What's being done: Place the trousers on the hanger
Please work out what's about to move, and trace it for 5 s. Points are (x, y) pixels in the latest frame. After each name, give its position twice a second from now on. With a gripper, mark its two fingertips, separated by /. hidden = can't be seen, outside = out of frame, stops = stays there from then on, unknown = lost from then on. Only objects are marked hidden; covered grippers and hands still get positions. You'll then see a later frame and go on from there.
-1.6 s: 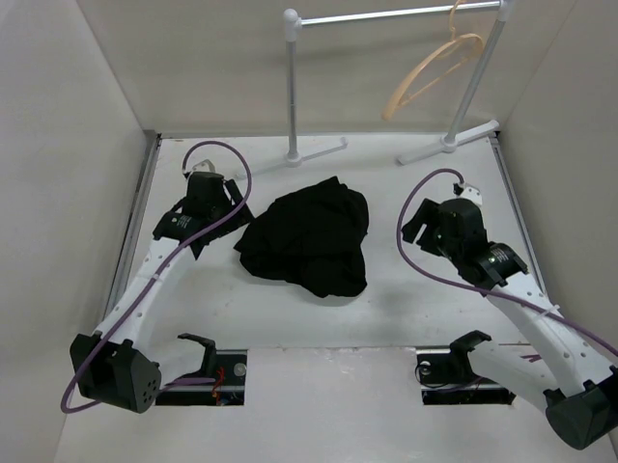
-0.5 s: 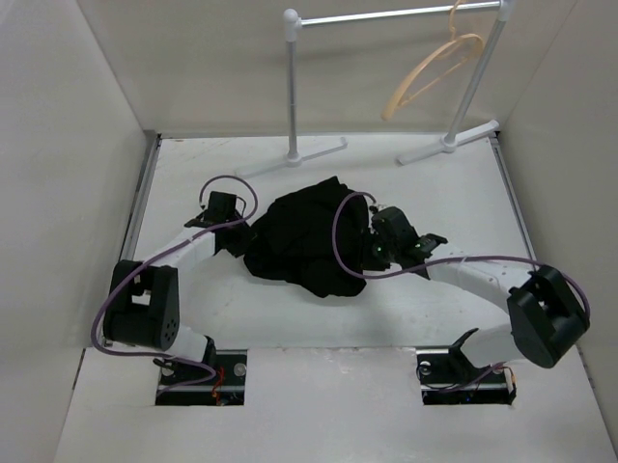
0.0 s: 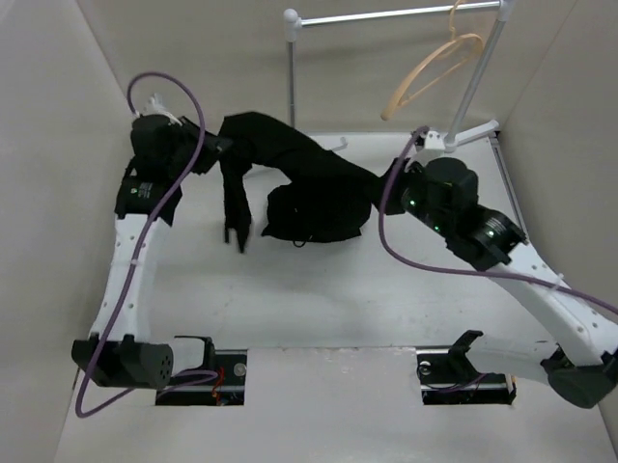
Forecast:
black trousers: (299, 183) (297, 219) (294, 255) (291, 259) (290, 257) (291, 255) (292, 254) (292, 254) (301, 246) (324, 256) (328, 261)
robot's left gripper: (225, 142)/(227, 139) (176, 232)/(178, 229) (171, 242)/(180, 230) (255, 261)/(276, 253) (321, 299)/(336, 298) (265, 269)/(268, 268) (240, 271)/(258, 263) (207, 282)/(223, 266) (215, 264)/(217, 261) (198, 239)/(200, 236) (225, 221)/(239, 210)
robot's right gripper: (366, 186)/(366, 186) (347, 296)/(350, 295) (367, 261)/(386, 266) (368, 269)/(368, 269) (375, 249)/(375, 249) (372, 221)/(372, 221) (384, 238)/(391, 241) (386, 284)/(404, 295) (393, 259)/(393, 259) (422, 263)/(422, 263) (419, 276)/(432, 282)

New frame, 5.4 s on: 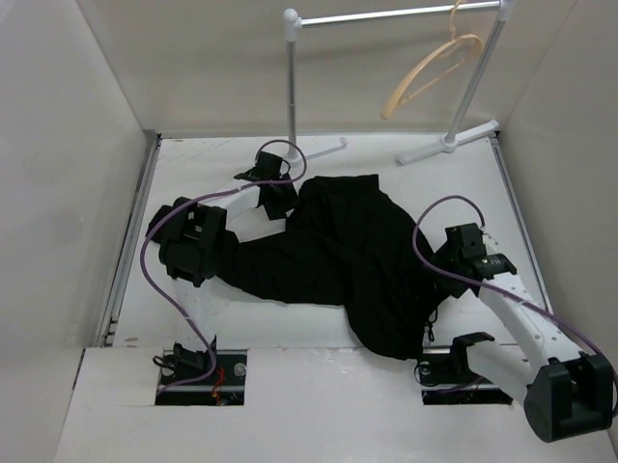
black trousers: (328, 261) (327, 260) (315, 257) (318, 258) (316, 257) (315, 257) (315, 256) (315, 254) (320, 250) stops
robot's left gripper: (289, 216)/(302, 210) (286, 211)/(288, 210) (218, 170)/(220, 169) (278, 174)/(290, 169) (219, 215)/(236, 200) (236, 235)/(246, 223) (216, 198)/(218, 196) (184, 198)/(197, 188) (173, 203)/(188, 187) stops
robot's right gripper: (426, 270)/(443, 286) (427, 284)/(427, 284) (430, 265)/(430, 265) (431, 250)/(431, 250) (424, 252)/(424, 252) (422, 257)/(422, 257) (431, 253)/(431, 253) (437, 249)/(437, 249) (449, 220)/(458, 234) (451, 238)/(458, 248) (450, 244)/(450, 244)

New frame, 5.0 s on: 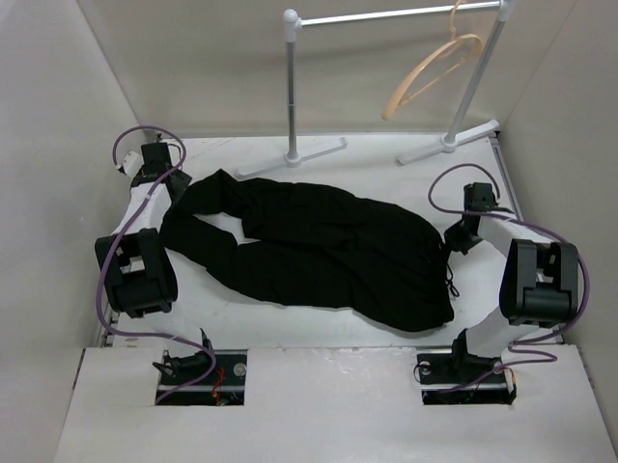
black trousers: (320, 251) (322, 240) (322, 240) (313, 236) (310, 236) stops
robot's left gripper: (172, 203)/(183, 186) (178, 213)/(189, 196) (187, 193)/(189, 191) (140, 168)/(146, 149) (170, 213)/(177, 195) (168, 188)/(169, 185) (144, 220)/(149, 210) (228, 243)/(244, 231) (222, 244)/(239, 237) (226, 251)/(228, 250) (202, 313)/(210, 296)
robot's right gripper: (450, 247)/(450, 247) (461, 204)/(470, 220) (408, 240)/(422, 253) (398, 259)/(415, 272) (400, 264)/(408, 269) (397, 274)/(412, 284) (400, 273)/(411, 280) (394, 271)/(404, 279) (382, 276)/(392, 282) (382, 274)/(393, 281) (380, 268)/(392, 276)

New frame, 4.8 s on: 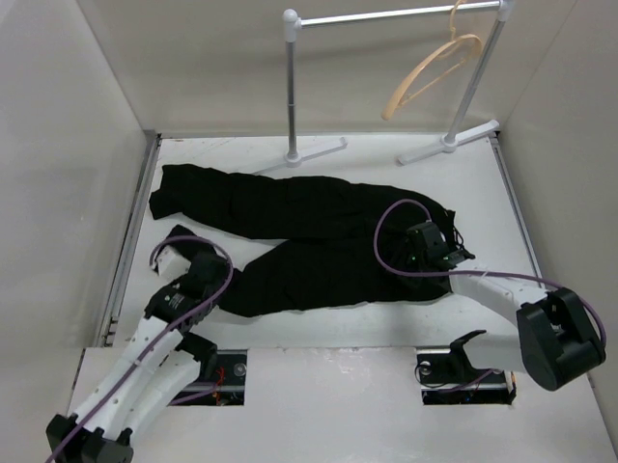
robot's left gripper: (215, 287)/(217, 284) (184, 288)/(198, 264) (164, 263)/(171, 243) (171, 243)/(172, 240) (131, 240)/(134, 227) (155, 249)/(159, 234) (173, 249)/(174, 246) (153, 200)/(154, 197) (158, 198)/(159, 195) (148, 306)/(149, 301) (129, 275)/(136, 254)
robot's right gripper: (382, 271)/(394, 278) (380, 267)/(390, 274) (381, 275)/(385, 277) (380, 275)/(384, 278) (383, 272)/(387, 275) (381, 273)/(386, 276) (379, 272)/(388, 277) (382, 268)/(391, 275) (381, 265)/(393, 275) (404, 251)/(414, 263) (403, 269)/(405, 270)

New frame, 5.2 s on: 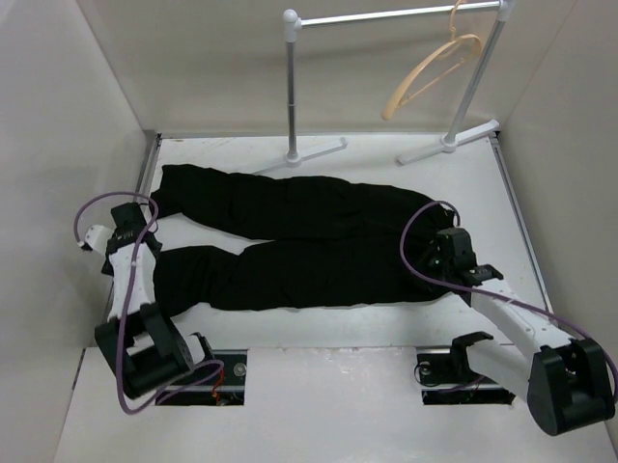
robot's left gripper: (139, 278)/(148, 259) (145, 269)/(152, 254) (127, 223)/(128, 221) (138, 228)/(140, 227) (140, 230)/(142, 228) (142, 235)/(156, 218) (175, 305)/(182, 289) (166, 300)/(166, 298) (148, 260)/(155, 243) (165, 208)/(171, 189) (171, 206)/(172, 203)
robot's right gripper: (400, 271)/(402, 273) (384, 276)/(396, 285) (422, 265)/(432, 277) (437, 280)/(448, 295) (476, 283)/(476, 283) (459, 252)/(471, 275) (434, 270)/(438, 274) (423, 266)/(435, 279) (424, 272)/(427, 275) (412, 275)/(416, 278) (409, 265)/(414, 269)

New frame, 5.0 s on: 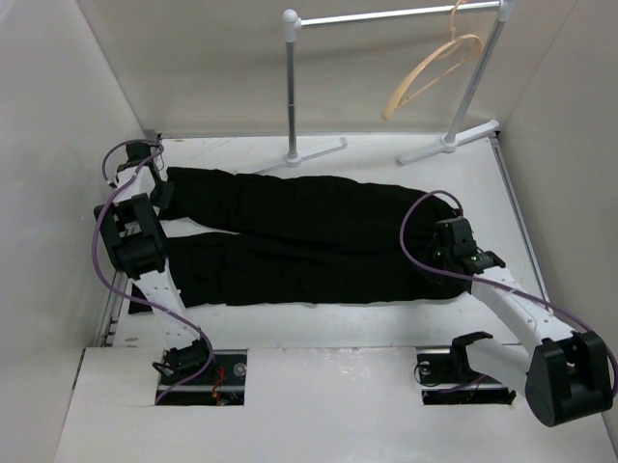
robot's left gripper: (171, 207)/(172, 204) (158, 200)/(160, 195) (150, 230)/(156, 214) (170, 177)/(178, 162) (170, 218)/(175, 204) (167, 216)/(173, 200) (155, 182)/(165, 163) (172, 184)/(176, 179) (170, 187)/(172, 184) (170, 182)/(171, 180) (166, 174)/(172, 163)
robot's right gripper: (409, 265)/(414, 269) (405, 265)/(415, 273) (407, 266)/(410, 269) (428, 202)/(432, 207) (457, 210)/(467, 221) (463, 206)/(463, 206) (486, 201)/(486, 201) (456, 204)/(466, 213) (457, 212)/(457, 212) (476, 198)/(476, 198) (473, 191)/(478, 196)

